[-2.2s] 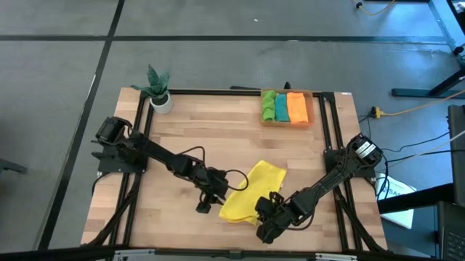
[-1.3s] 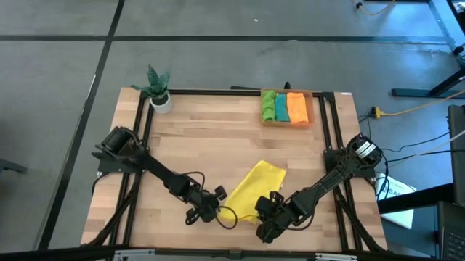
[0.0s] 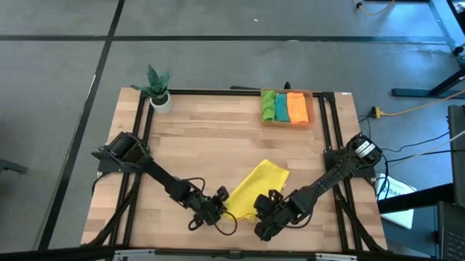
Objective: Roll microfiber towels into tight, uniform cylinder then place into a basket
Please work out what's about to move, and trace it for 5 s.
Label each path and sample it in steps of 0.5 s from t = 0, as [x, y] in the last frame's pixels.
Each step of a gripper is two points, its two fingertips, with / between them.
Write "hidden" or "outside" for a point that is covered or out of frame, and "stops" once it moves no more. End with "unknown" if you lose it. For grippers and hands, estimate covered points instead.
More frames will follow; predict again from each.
yellow microfiber towel: [256, 192] [257, 190] [259, 188] [261, 187] stops
robot's left gripper: [227, 209]/[224, 211] [223, 208]/[223, 208] [226, 201]/[226, 201] [232, 193]/[232, 193] [234, 191]/[234, 191] [239, 190]/[239, 190] [241, 189]/[241, 189] [243, 186]/[242, 190] [246, 172]/[245, 176] [239, 198]/[236, 202] [242, 196]/[239, 199]
robot's right gripper: [257, 216]/[257, 216] [258, 217]/[258, 217] [258, 216]/[258, 216] [263, 211]/[264, 211] [271, 208]/[272, 208] [272, 207]/[273, 207] [274, 208]/[274, 208] [274, 209]/[279, 206] [278, 209]/[285, 205] [263, 216]/[265, 208] [265, 215]/[267, 206]

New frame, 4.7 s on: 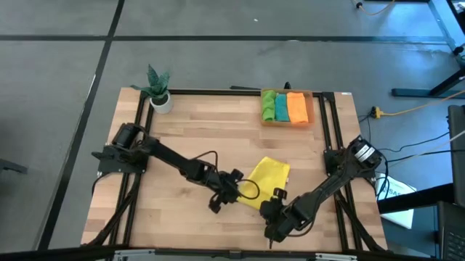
yellow microfiber towel: [263, 184] [263, 184] [264, 184] [266, 183] [264, 186] [257, 191] [258, 192] [256, 193] [257, 195] [263, 188] [266, 188]
robot's left gripper: [240, 198]/[238, 202] [243, 197]/[241, 200] [242, 199]/[240, 202] [243, 198]/[242, 200] [237, 196]/[237, 196] [234, 201]/[234, 201] [234, 193]/[234, 193] [228, 199]/[228, 199] [232, 197]/[232, 197] [237, 198]/[237, 198] [242, 191]/[242, 191]
robot's right gripper: [264, 216]/[266, 208] [265, 214]/[267, 206] [265, 214]/[266, 206] [264, 213]/[266, 206] [262, 213]/[263, 212] [257, 220]/[257, 219] [255, 215]/[255, 215] [255, 218]/[255, 218] [253, 213]/[253, 213] [263, 208]/[264, 208] [265, 212]/[266, 211]

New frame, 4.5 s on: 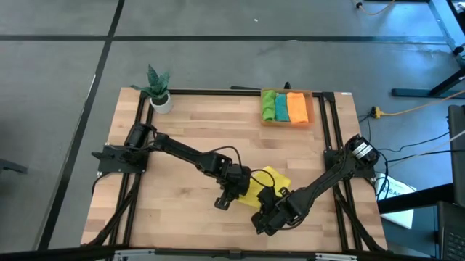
yellow microfiber towel: [263, 188] [266, 188] [269, 188] [270, 189] [262, 200] [258, 205] [266, 204] [276, 203] [282, 201] stops
robot's left gripper: [237, 198]/[237, 198] [242, 191]/[242, 191] [240, 197]/[240, 197] [247, 192]/[247, 192] [230, 206]/[230, 206] [232, 207]/[232, 207] [241, 206]/[241, 206] [254, 201]/[254, 201] [259, 199]/[259, 199] stops
robot's right gripper: [263, 208]/[264, 208] [265, 212]/[266, 211] [259, 212]/[260, 212] [271, 210]/[272, 210] [259, 224]/[259, 224] [257, 220]/[257, 220] [265, 220]/[265, 220] [268, 220]/[268, 220] [276, 217]/[277, 217] [282, 217]/[283, 217] [282, 218]/[282, 218]

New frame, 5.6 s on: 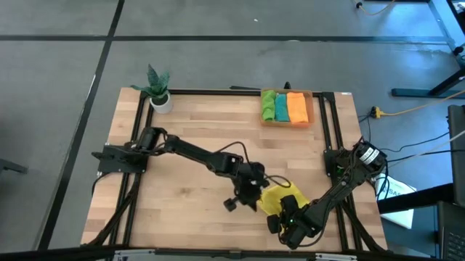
yellow microfiber towel: [283, 200] [283, 200] [283, 200] [283, 201] [277, 201] [272, 198] [267, 194] [270, 191] stops
robot's left gripper: [254, 212]/[254, 212] [256, 211]/[256, 211] [266, 201]/[266, 201] [267, 199]/[267, 199] [261, 198]/[261, 198] [253, 209]/[253, 209] [255, 202]/[255, 202] [257, 199]/[257, 199] [259, 200]/[259, 200] [260, 194]/[260, 194] [250, 205]/[250, 205]
robot's right gripper: [281, 218]/[282, 218] [281, 218]/[281, 218] [280, 218]/[281, 218] [280, 219]/[280, 219] [280, 219]/[280, 219] [281, 209]/[282, 209] [281, 205]/[281, 205] [282, 203]/[283, 203] [280, 201]/[282, 199] [282, 200]/[286, 195] [278, 222]/[280, 216]

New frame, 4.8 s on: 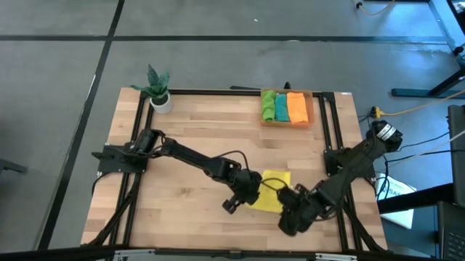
robot's right gripper: [281, 213]/[284, 208] [278, 221]/[280, 215] [278, 221]/[280, 216] [278, 221]/[280, 215] [278, 221]/[280, 215] [278, 224]/[279, 218] [277, 218]/[279, 212] [281, 211]/[282, 205] [280, 213]/[281, 207] stops

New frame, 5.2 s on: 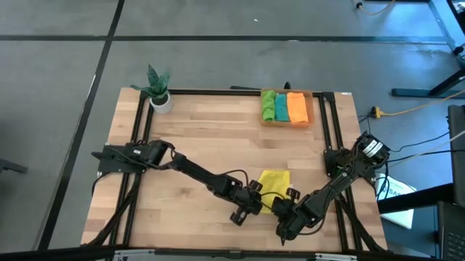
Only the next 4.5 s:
yellow microfiber towel: [273, 191] [274, 191] [271, 192] [268, 193] [266, 192] [265, 186] [264, 183] [263, 181] [263, 179] [264, 174]
robot's left gripper: [254, 208]/[254, 208] [254, 205]/[254, 205] [252, 205]/[252, 205] [248, 203]/[248, 203] [246, 198]/[246, 198] [246, 195]/[246, 195] [247, 185]/[247, 185] [245, 185]/[245, 185] [243, 181]/[243, 181] [243, 182]/[243, 182]
robot's right gripper: [278, 216]/[279, 210] [278, 215]/[279, 210] [279, 215]/[279, 215] [276, 219]/[276, 219] [275, 211]/[275, 211] [275, 203]/[275, 203] [273, 193]/[273, 193] [271, 195]/[271, 195] [266, 193]/[266, 193] [267, 182]/[267, 182]

